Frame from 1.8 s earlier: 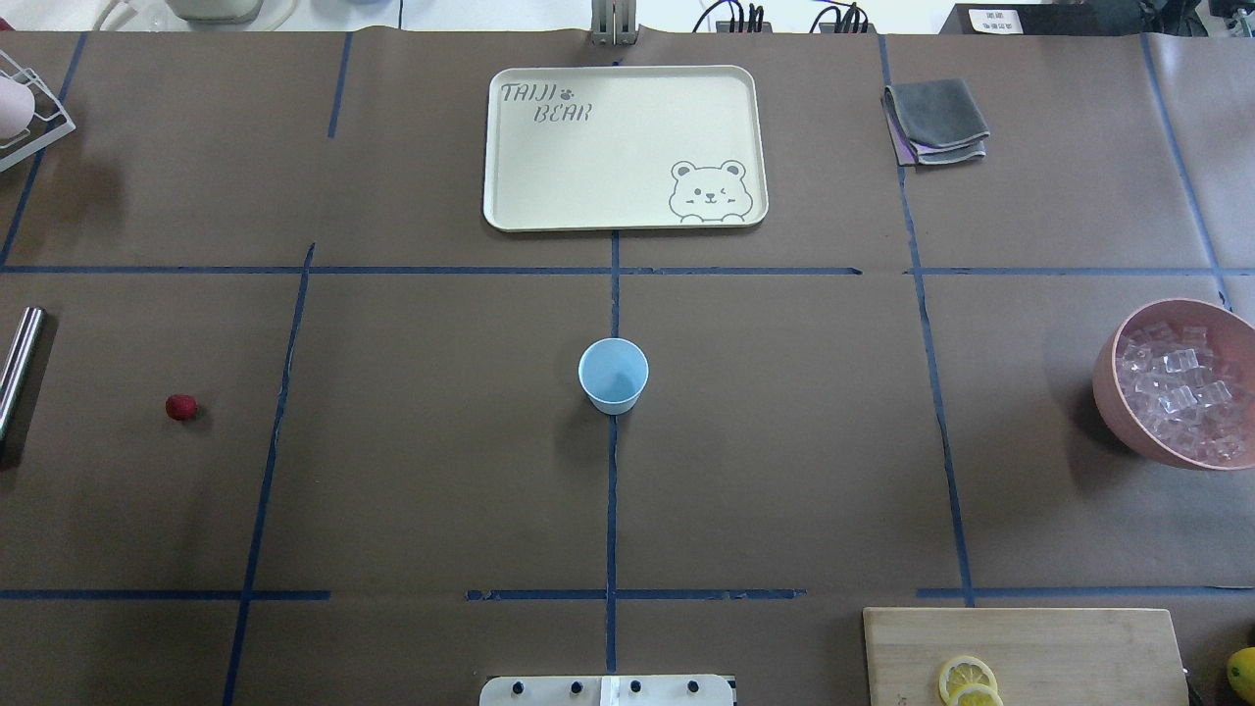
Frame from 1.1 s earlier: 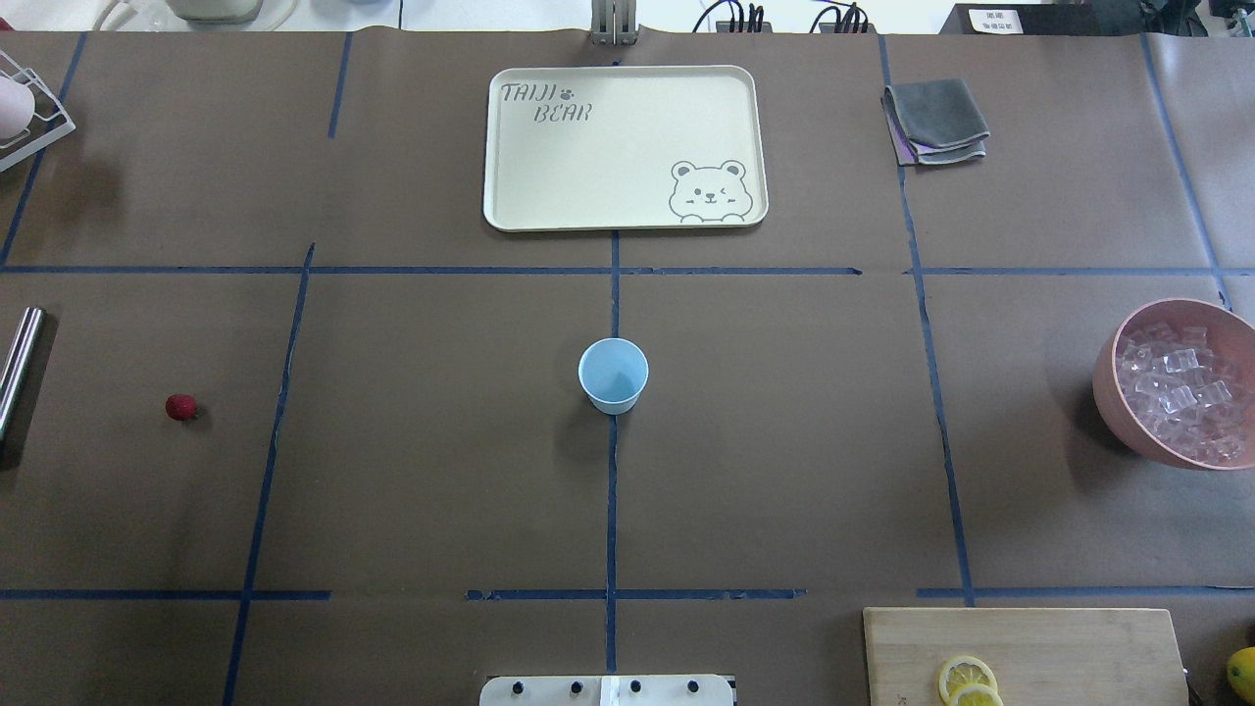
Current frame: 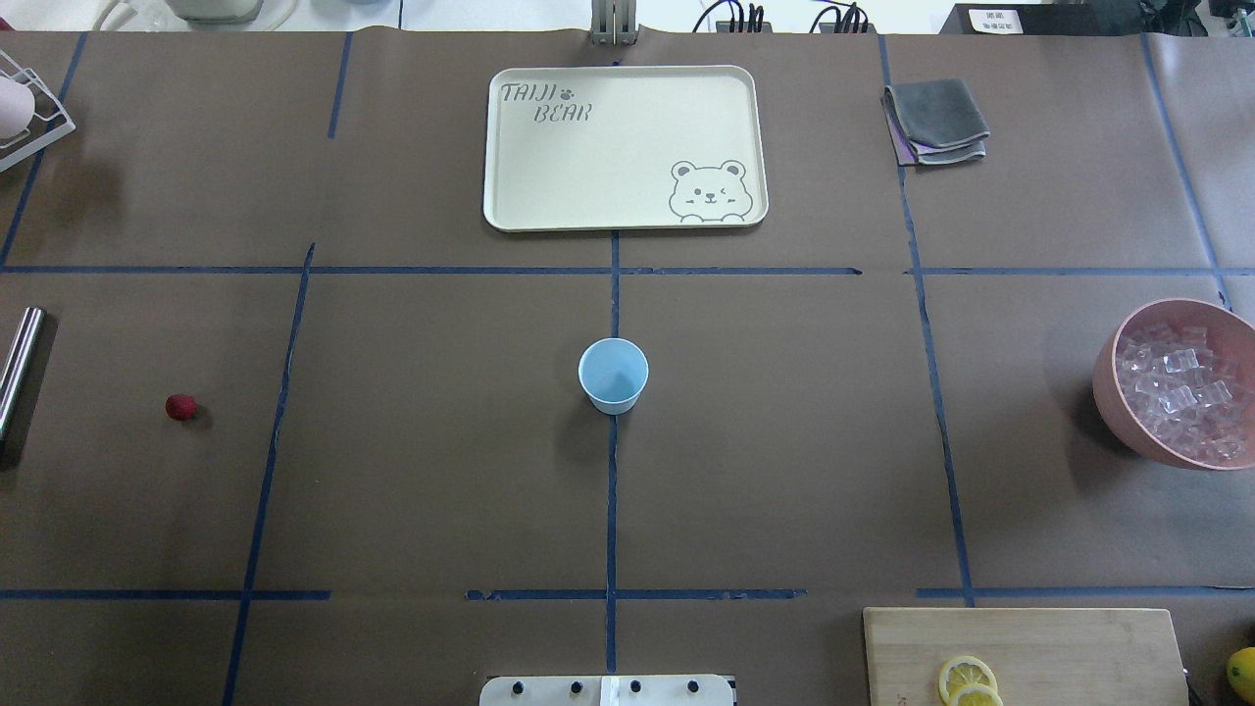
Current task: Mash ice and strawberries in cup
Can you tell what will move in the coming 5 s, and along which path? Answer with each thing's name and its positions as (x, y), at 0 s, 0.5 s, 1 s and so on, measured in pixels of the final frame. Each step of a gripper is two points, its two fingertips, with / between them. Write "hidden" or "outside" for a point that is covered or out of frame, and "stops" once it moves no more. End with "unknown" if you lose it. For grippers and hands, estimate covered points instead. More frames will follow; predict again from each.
clear ice cube: (1179, 398) (1179, 398) (1179, 398) (1179, 398) (1179, 398) (1179, 398) (1179, 398) (1179, 398) (1179, 398) (1179, 398) (1112, 377)
robot's right gripper: outside outside outside (1239, 364)/outside (1155, 380)/(1229, 412) (1158, 391)/(1230, 425) (1158, 392)/(1229, 428) (1152, 388)/(1221, 422) (1149, 385)/(1215, 417) (1153, 390)/(1203, 415) (1160, 394)/(1185, 407)

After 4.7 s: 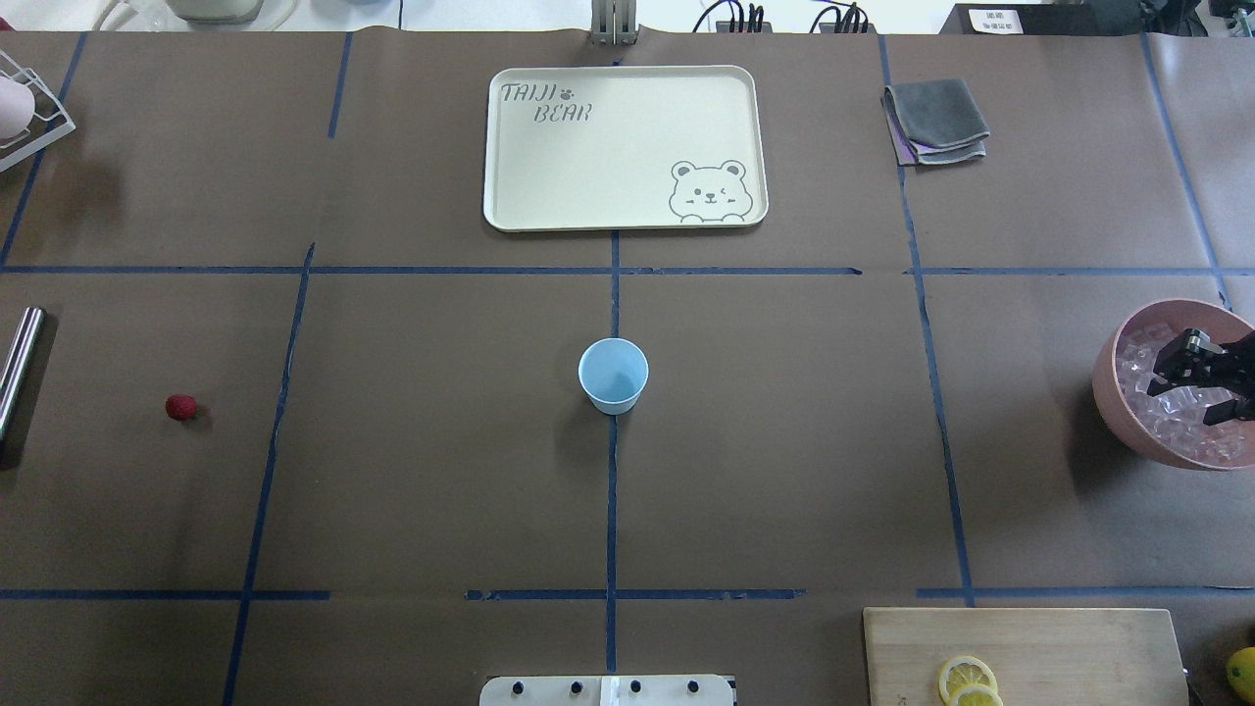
clear ice cube: (1179, 398) (1076, 365) (974, 332) (867, 321) (753, 337) (640, 353) (600, 364) (607, 373) (614, 382) stops
robot's right gripper: (1159, 395)/(1192, 412) (1152, 385)/(1176, 398) (1050, 316)/(1071, 332) (770, 316)/(788, 336) (600, 329)/(617, 350) (585, 346)/(603, 366) (590, 346)/(616, 374) (650, 314)/(692, 362) (917, 292)/(967, 328) (1108, 314)/(1181, 330) (1149, 332)/(1220, 326)

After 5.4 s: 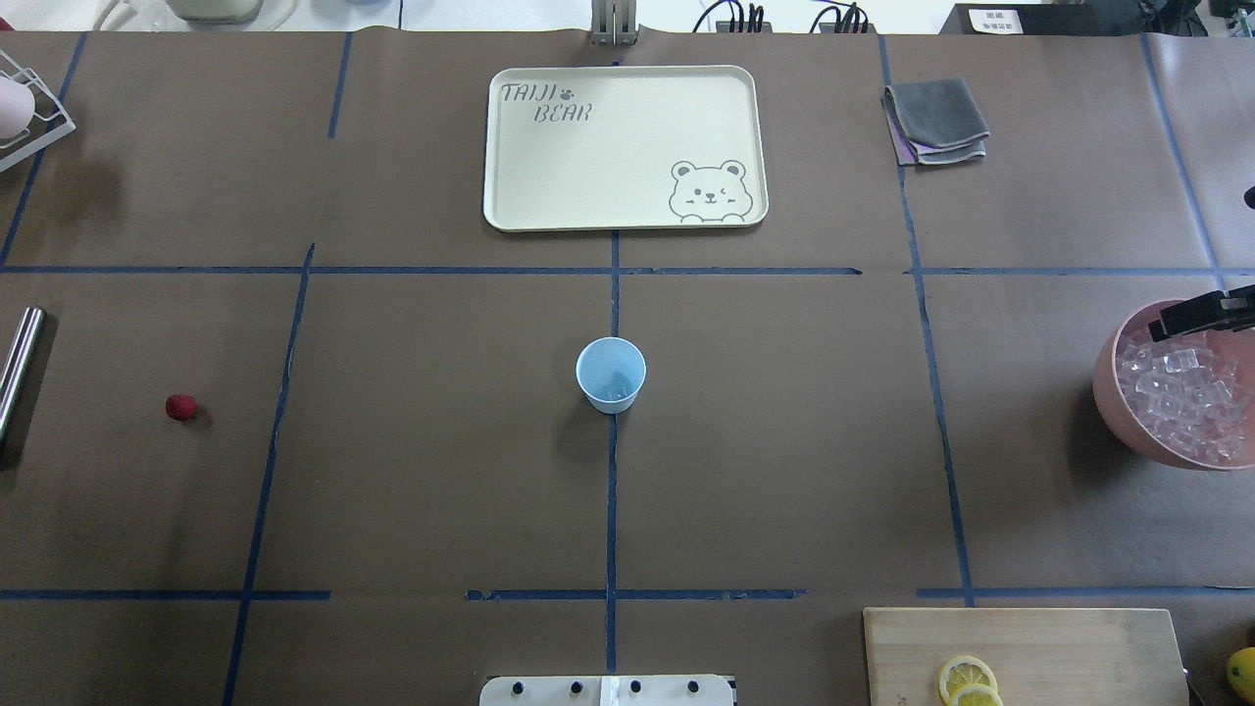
clear ice cube: (1171, 365) (1171, 365) (1171, 365) (1169, 365) (1163, 364) (1043, 355) (922, 345) (784, 364) (657, 371) (599, 376) (600, 384)
robot's right gripper: (1161, 336)/(1233, 323) (1157, 346)/(1228, 334) (1148, 364)/(1218, 350) (1148, 371)/(1208, 359) (1163, 367)/(1180, 363) (1136, 337)/(1153, 333) (940, 333)/(957, 335) (701, 372)/(718, 378) (606, 368)/(624, 375) (592, 362)/(629, 377) (587, 350)/(659, 380)

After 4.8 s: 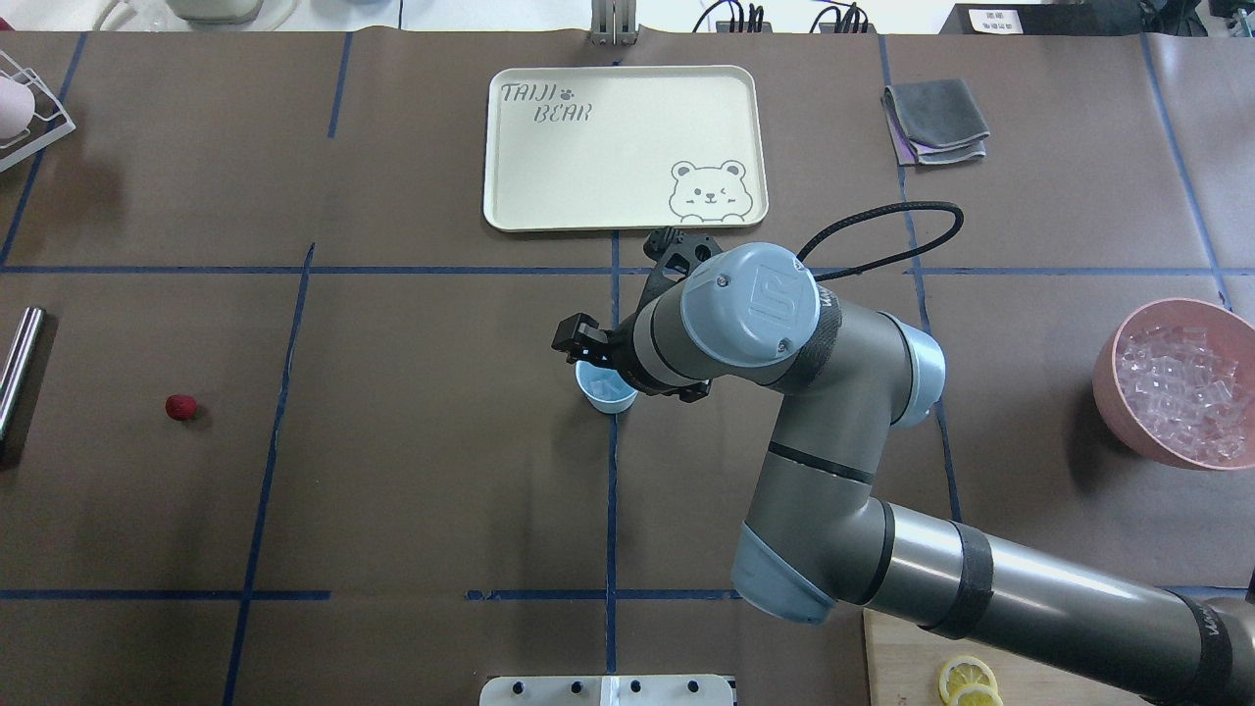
clear ice cube: (1208, 396) hidden hidden (1208, 396) (1208, 396) (1208, 396) (1208, 396) (1207, 397) (1200, 400) (1195, 391) (1084, 350)
robot's right gripper: (580, 355)/(647, 382) (699, 337)/(770, 369) (988, 338)/(1062, 351) (1179, 377)/(1250, 362) (1198, 380)/outside (1187, 388)/outside (1182, 401)/(1250, 381) (1179, 409)/(1241, 390) (1187, 407)/(1230, 393) (1191, 389)/(1207, 383) (1132, 334)/(1147, 328)

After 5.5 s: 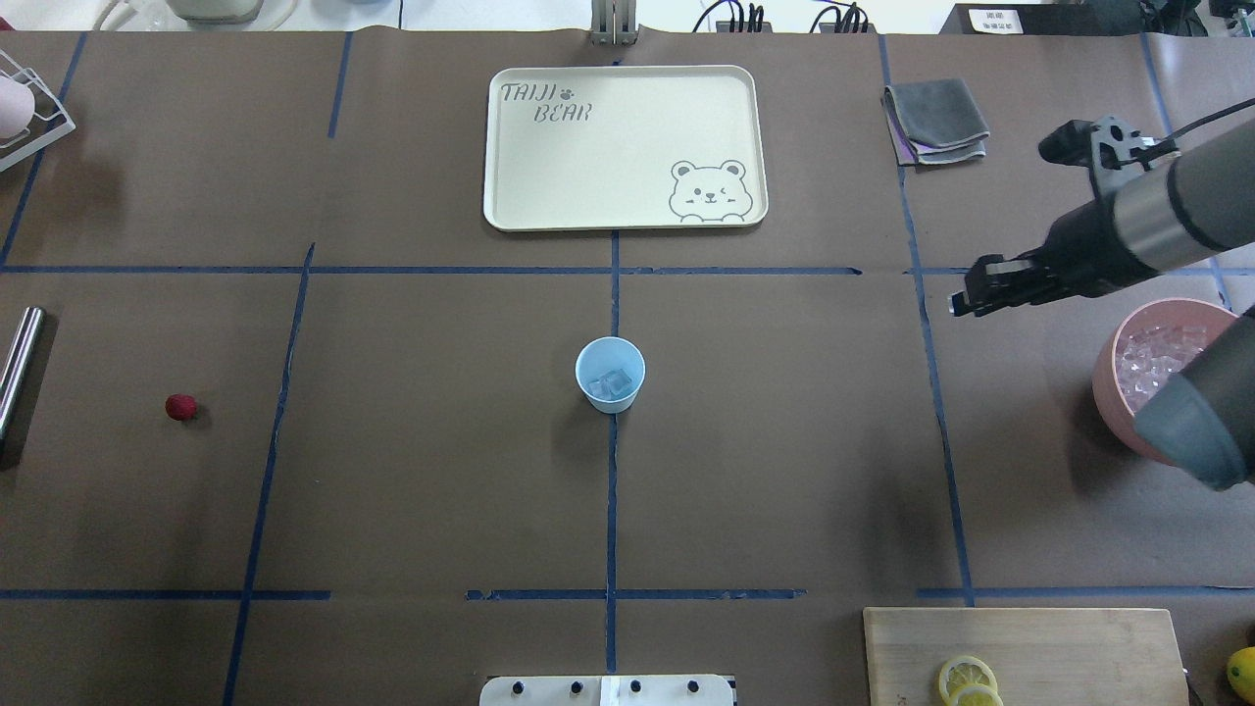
clear ice cube: (959, 304) (691, 352) (635, 361) (614, 374) stops
robot's left gripper: outside outside outside outside outside outside (82, 364)/(153, 365) (125, 390)/(197, 392) (147, 398)/(220, 400) (168, 410)/(239, 411) (167, 411)/(233, 412)
robot's right gripper: (883, 316)/(900, 319) (665, 351)/(682, 360) (609, 363)/(625, 374) (608, 344)/(639, 366) (602, 325)/(658, 366) (805, 303)/(871, 345) (987, 302)/(1058, 333) (1023, 309)/(1095, 339) stops

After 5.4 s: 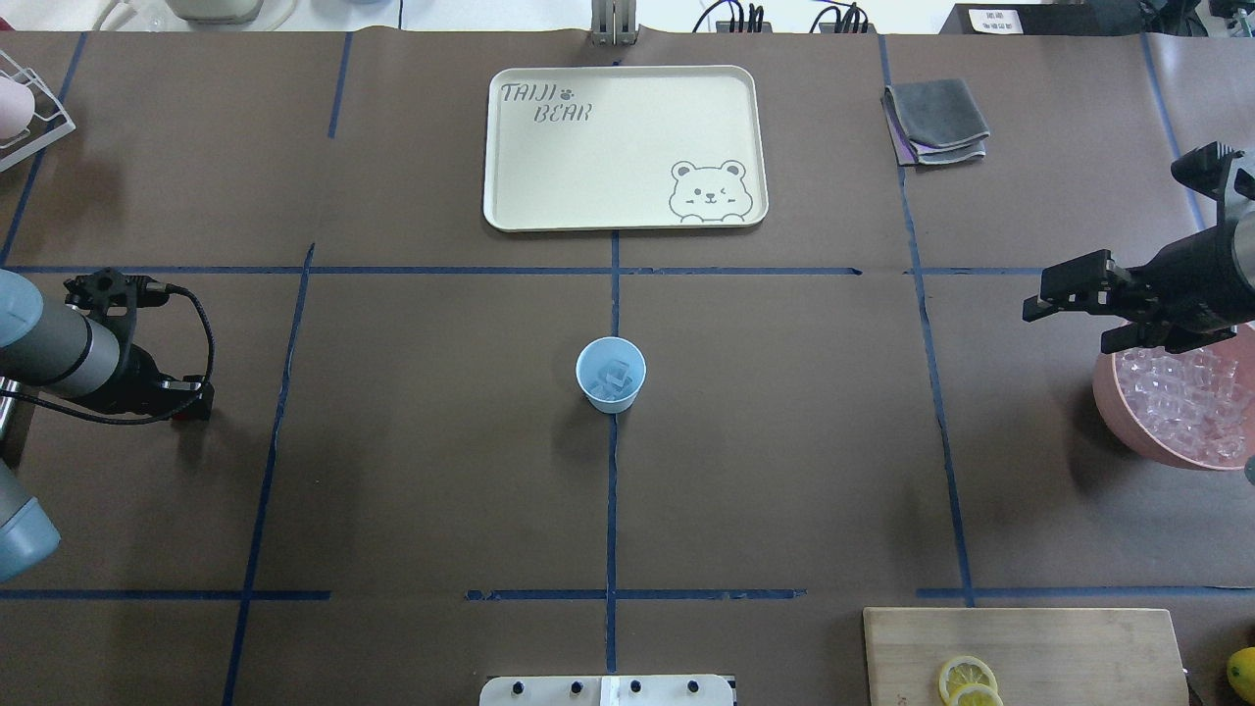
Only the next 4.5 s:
red strawberry: hidden hidden hidden (584, 406) hidden hidden hidden (606, 388) stops
robot's left gripper: (174, 412)/(226, 412) (210, 401)/(235, 401) (360, 378)/(384, 374) (556, 416)/(583, 410) (604, 392)/(631, 385) (606, 371)/(632, 364) (592, 369)/(631, 360) (557, 370)/(618, 355) (340, 379)/(400, 378) (111, 356)/(176, 370)

